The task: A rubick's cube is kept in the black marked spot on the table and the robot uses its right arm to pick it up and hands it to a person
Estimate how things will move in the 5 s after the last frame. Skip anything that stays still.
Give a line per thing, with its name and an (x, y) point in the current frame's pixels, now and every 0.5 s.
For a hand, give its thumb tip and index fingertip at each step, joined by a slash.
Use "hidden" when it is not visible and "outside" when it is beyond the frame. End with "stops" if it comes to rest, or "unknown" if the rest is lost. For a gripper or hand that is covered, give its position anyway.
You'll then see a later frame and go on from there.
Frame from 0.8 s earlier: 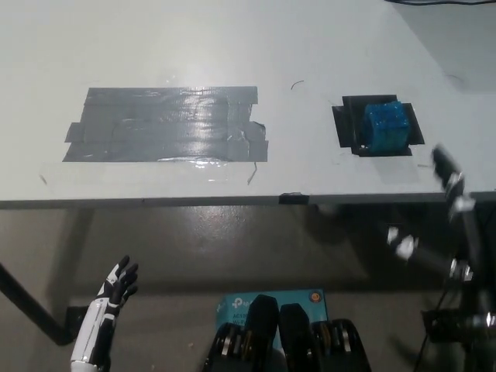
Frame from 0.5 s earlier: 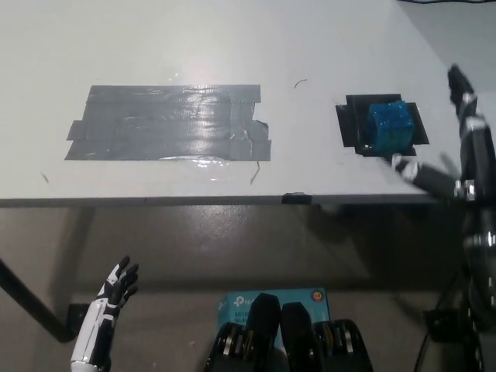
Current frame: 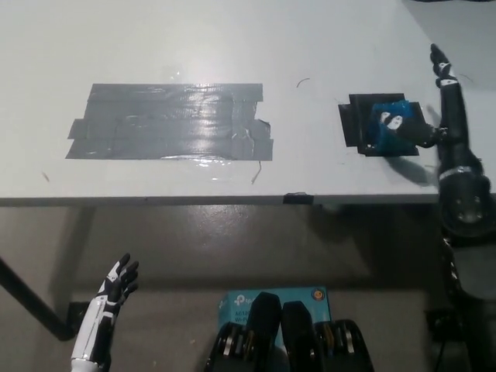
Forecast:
blue cube: (391, 126) (391, 126) (391, 124) (398, 122) (410, 111) (427, 71) (437, 30) hidden (336, 35) (324, 17) hidden
left robot hand: (119, 280)/(128, 254) (122, 272)/(130, 246) (122, 272)/(130, 246) (124, 270)/(132, 244) (125, 269)/(134, 244) (126, 272)/(134, 247) (126, 272)/(135, 247) (126, 268)/(136, 243) (127, 260)/(137, 234) (128, 255)/(138, 230) (129, 255)/(139, 230)
right robot hand: (382, 116)/(433, 45) (362, 138)/(408, 83) (361, 134)/(409, 81) (374, 125)/(415, 85) (391, 109)/(426, 77) (412, 60)/(451, 37) (424, 14)/(467, 0) outside (314, 38)/(343, 2) (307, 67)/(337, 18) (315, 61)/(356, 10)
human hand: outside outside outside outside outside outside (299, 55)/(326, 108) (290, 52)/(319, 102) (302, 20)/(314, 76) (297, 10)/(308, 44) outside

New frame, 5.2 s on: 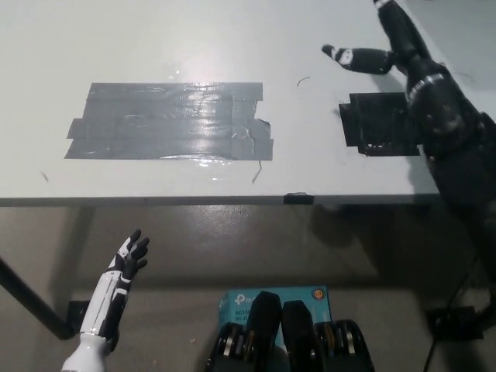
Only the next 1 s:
right robot hand: (323, 48)/(370, 0) (385, 144)/(419, 63) (418, 205)/(466, 126)

